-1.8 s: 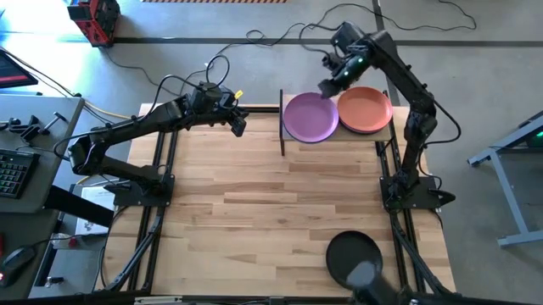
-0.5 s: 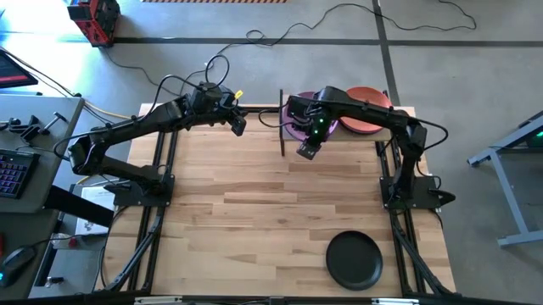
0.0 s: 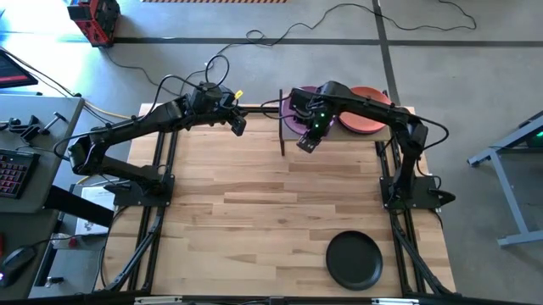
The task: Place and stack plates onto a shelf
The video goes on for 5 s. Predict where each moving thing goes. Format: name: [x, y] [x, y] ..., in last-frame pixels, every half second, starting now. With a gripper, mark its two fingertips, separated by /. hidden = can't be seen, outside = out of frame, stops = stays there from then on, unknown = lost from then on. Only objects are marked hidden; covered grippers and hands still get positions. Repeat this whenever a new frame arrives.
black plate: [354, 260] [354, 260] [354, 260] [354, 260] [354, 260] [354, 260] [354, 260] [354, 260] [354, 260] [352, 259] [341, 253]
robot's left gripper: [244, 109]/[247, 112] [244, 111]/[247, 114] [236, 122]/[239, 126] [236, 126]/[238, 130] [236, 126]/[239, 130] [240, 135]/[243, 138] [243, 144]/[246, 147] stops
robot's right gripper: [311, 144]/[314, 140] [311, 151]/[314, 147] [310, 180]/[313, 175] [317, 213]/[320, 208] [325, 231]/[327, 225] [332, 229]/[332, 222] [341, 231]/[340, 225] [345, 236]/[343, 230] stops

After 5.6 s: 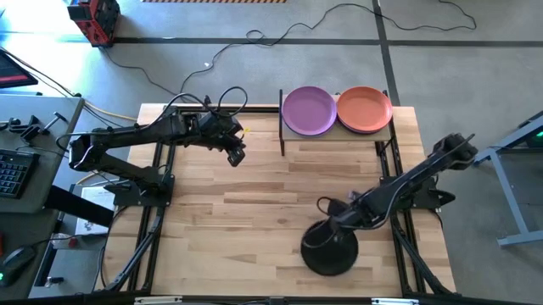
black plate: [329, 247] [317, 226] [304, 205] [294, 188] [293, 186] [291, 185] [284, 184] [283, 183] [282, 182] [278, 184] [277, 168]
robot's left gripper: [242, 142]/[245, 146] [241, 137]/[243, 141] [246, 152]/[248, 157] [247, 157]/[249, 161] [258, 167]/[260, 171] [262, 168]/[264, 173] [262, 168]/[264, 172] [262, 169]/[264, 172] [263, 166]/[263, 166] [262, 166]/[262, 166] [260, 153]/[260, 153]
robot's right gripper: [340, 224]/[340, 224] [334, 208]/[334, 208] [326, 197]/[326, 197] [320, 181]/[320, 181] [319, 178]/[319, 178] [317, 177]/[317, 177] [311, 176]/[311, 176] [310, 176]/[310, 176] [308, 178]/[308, 178] [303, 176]/[307, 175] [300, 158]/[306, 157]

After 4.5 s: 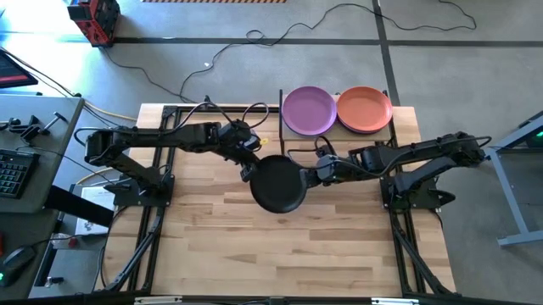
black plate: [278, 184] [277, 168] [277, 151] [278, 145] [282, 136] [289, 120] [303, 103] [309, 104] [308, 109] stops
robot's left gripper: [262, 166]/[262, 166] [260, 153]/[260, 153] [258, 136]/[258, 136] [260, 130]/[260, 131] [263, 120]/[265, 123] [261, 111]/[264, 114] [261, 103]/[263, 106] [261, 102]/[263, 106] [260, 101]/[263, 104] stops
robot's right gripper: [303, 176]/[307, 175] [300, 158]/[306, 157] [298, 139]/[304, 138] [300, 133]/[301, 133] [305, 125]/[305, 125] [310, 114]/[310, 114] [326, 95]/[326, 95] [330, 99]/[330, 99] stops

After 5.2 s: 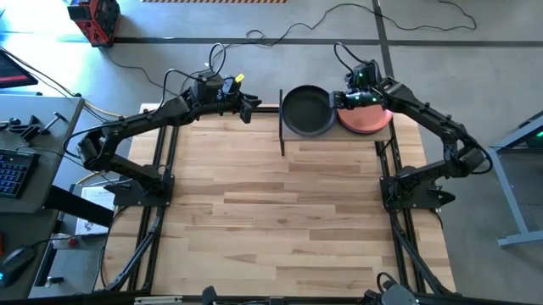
robot's left gripper: [258, 98]/[261, 101] [258, 99]/[261, 102] [258, 99]/[261, 102] [258, 99]/[261, 102] [258, 99]/[261, 102] [258, 99]/[261, 102] [258, 99]/[261, 102] [258, 98]/[261, 102] [257, 101]/[259, 105] [220, 99]/[222, 105] [213, 133]/[214, 140]
robot's right gripper: [329, 103]/[329, 103] [330, 103]/[330, 103] [331, 103]/[331, 103] [332, 102]/[332, 102] [330, 101]/[334, 101] [331, 98]/[336, 99] [331, 102]/[335, 102] [330, 106]/[334, 106] [339, 97]/[342, 94] [361, 111]/[363, 107] [348, 137]/[349, 132]

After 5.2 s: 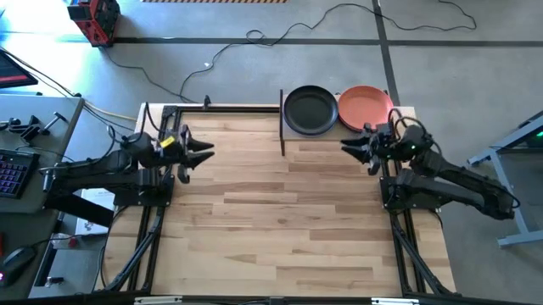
robot's left gripper: [214, 145]/[215, 151] [220, 163]/[220, 170] [222, 173]/[221, 179] [222, 169]/[222, 175] [222, 169]/[222, 175] [222, 170]/[222, 176] [220, 167]/[220, 173] [215, 164]/[215, 170] stops
robot's right gripper: [343, 145]/[342, 140] [338, 161]/[336, 156] [334, 170]/[333, 165] [333, 176]/[331, 171] [331, 170]/[332, 165] [331, 171]/[332, 166] [337, 166]/[338, 161] [344, 162]/[344, 157] stops

